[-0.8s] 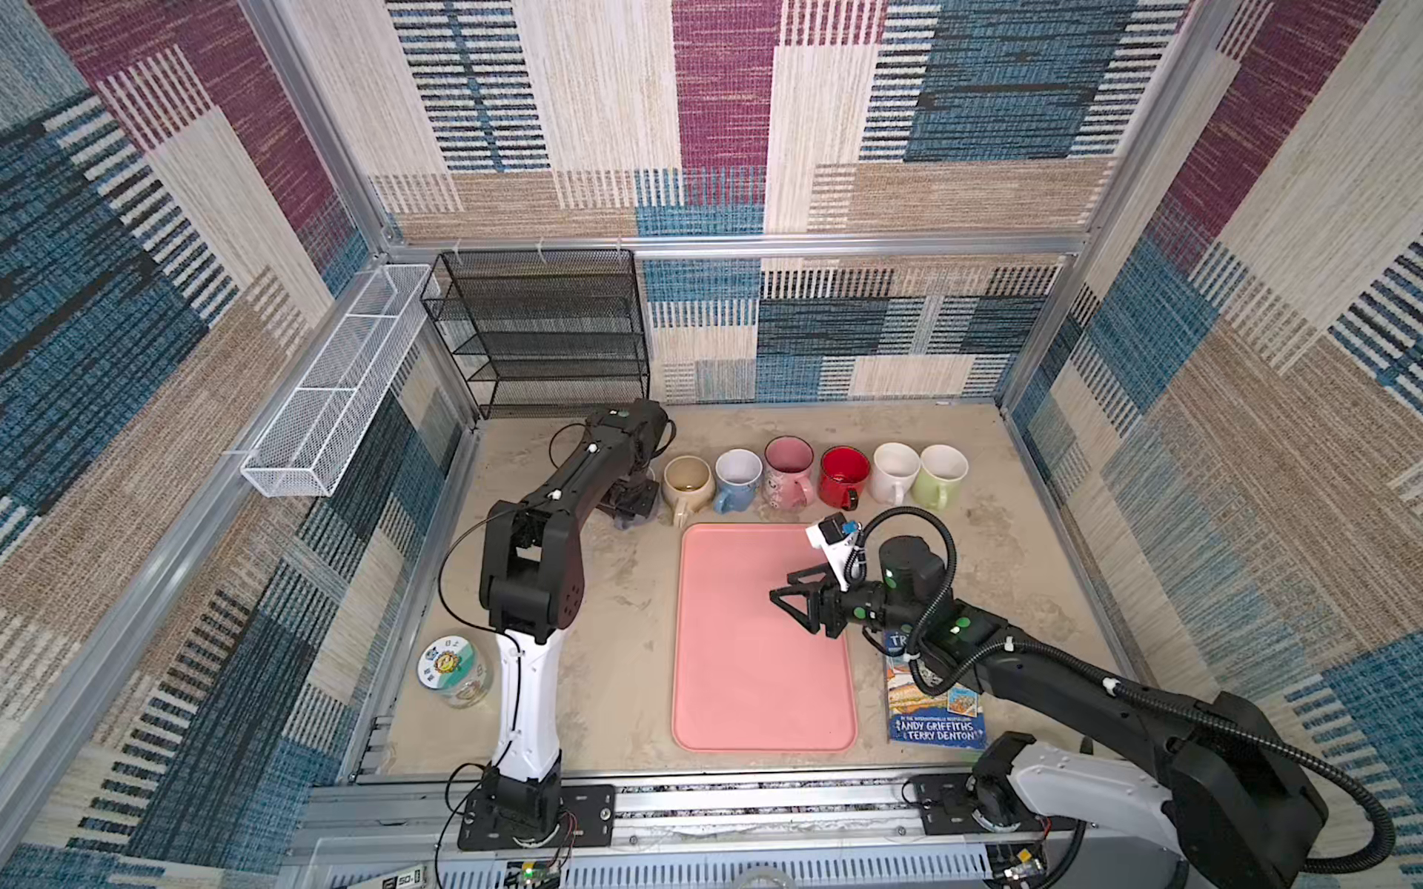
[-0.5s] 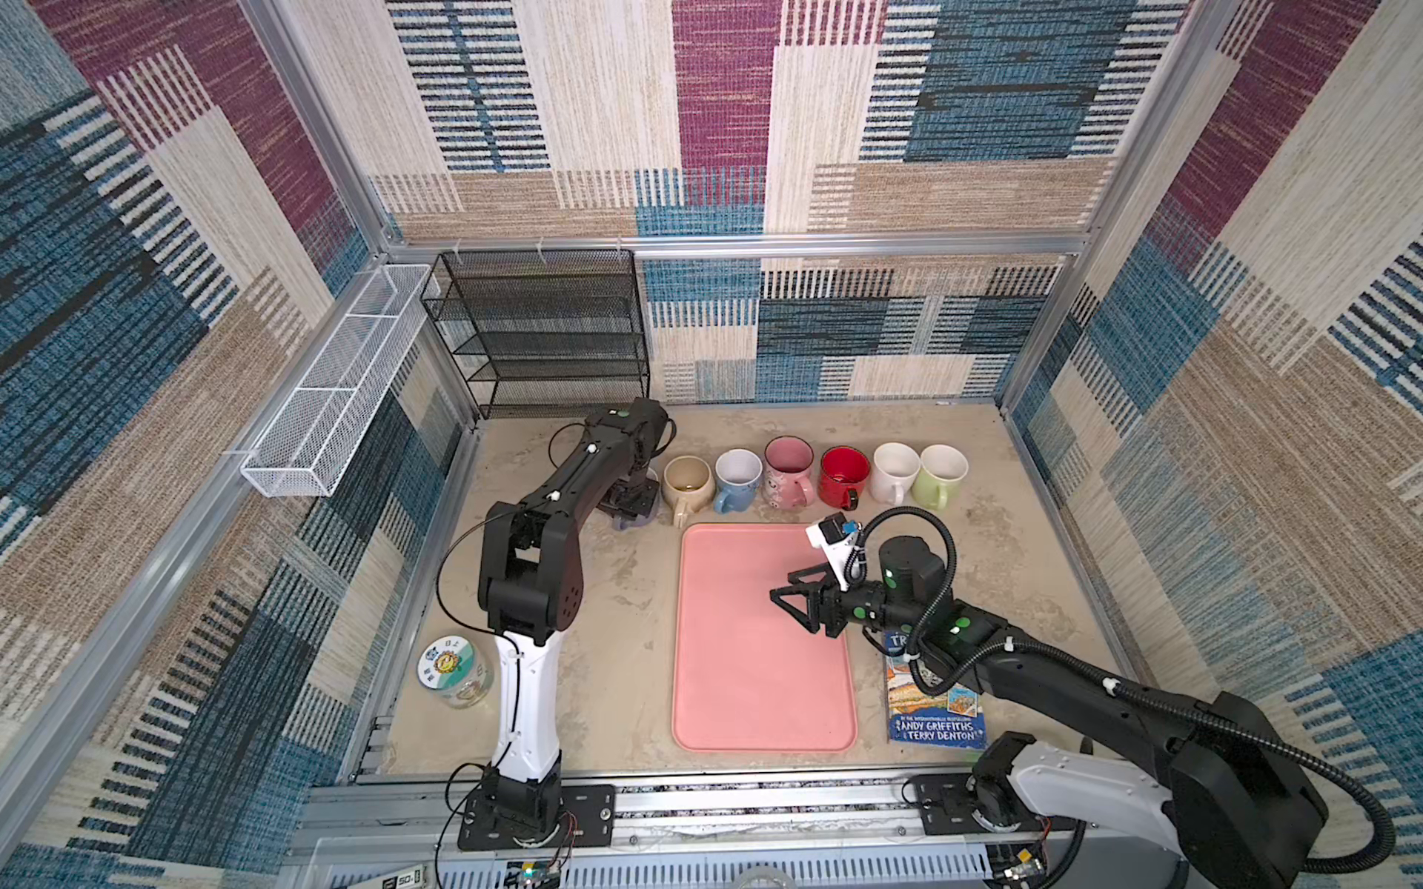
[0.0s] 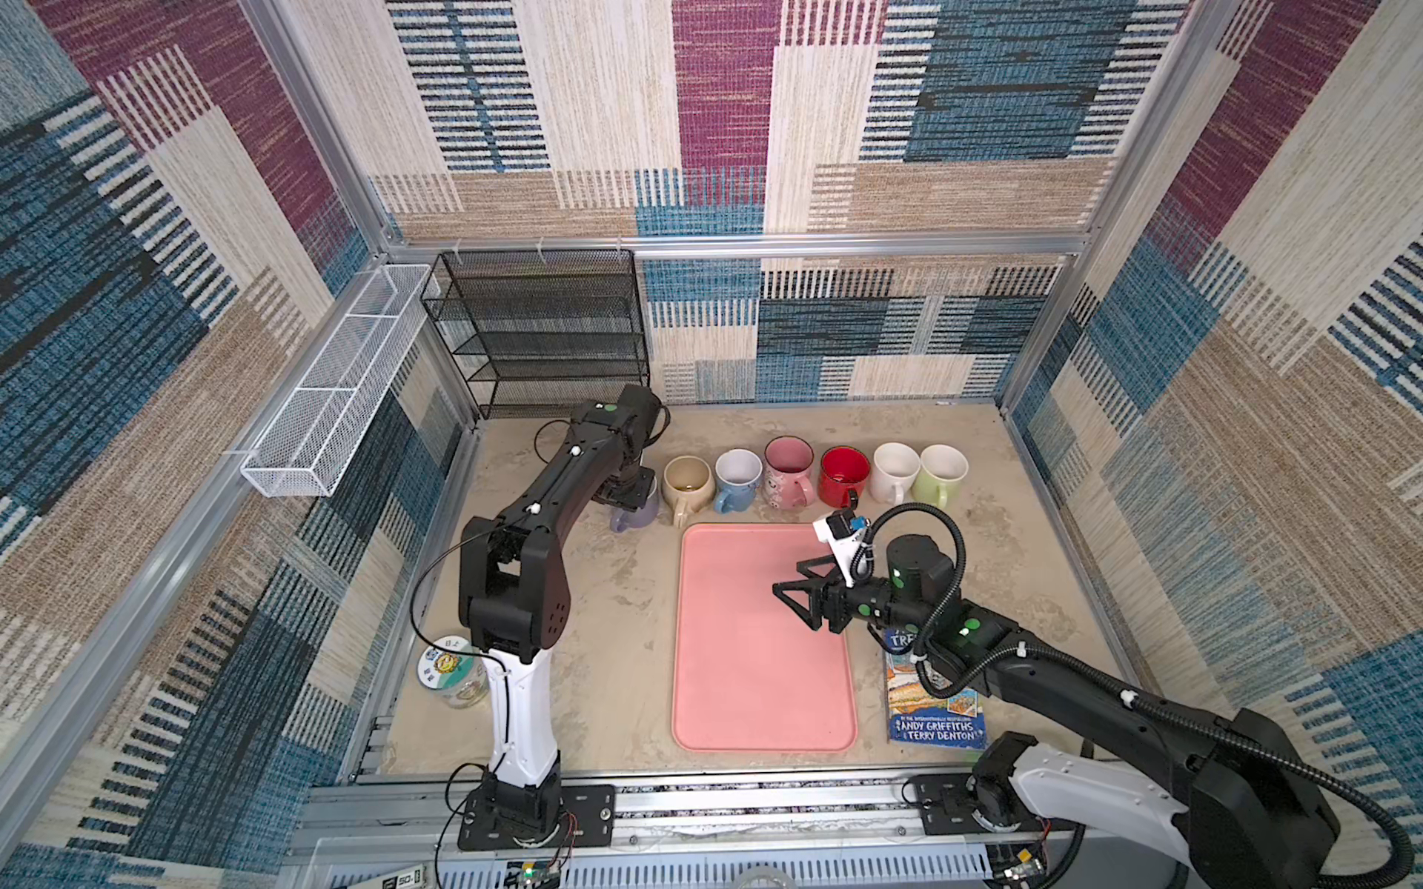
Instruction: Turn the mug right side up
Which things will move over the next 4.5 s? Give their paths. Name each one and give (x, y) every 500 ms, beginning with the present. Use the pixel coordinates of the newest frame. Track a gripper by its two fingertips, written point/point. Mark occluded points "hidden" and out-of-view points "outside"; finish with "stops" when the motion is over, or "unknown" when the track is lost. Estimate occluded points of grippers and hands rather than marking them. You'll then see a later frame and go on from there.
robot's left gripper: (606, 501)/(627, 507) (576, 501)/(629, 512) (534, 541)/(598, 542) (514, 556)/(572, 549) (529, 548)/(584, 539) (534, 534)/(590, 530) (542, 543)/(598, 541) (534, 532)/(589, 529) stops
robot's right gripper: (774, 589)/(796, 568) (787, 562)/(827, 535) (838, 532)/(897, 524) (900, 514)/(961, 521) (939, 519)/(998, 537) (947, 520)/(1007, 540) (936, 542)/(998, 553) (933, 507)/(994, 515) stops

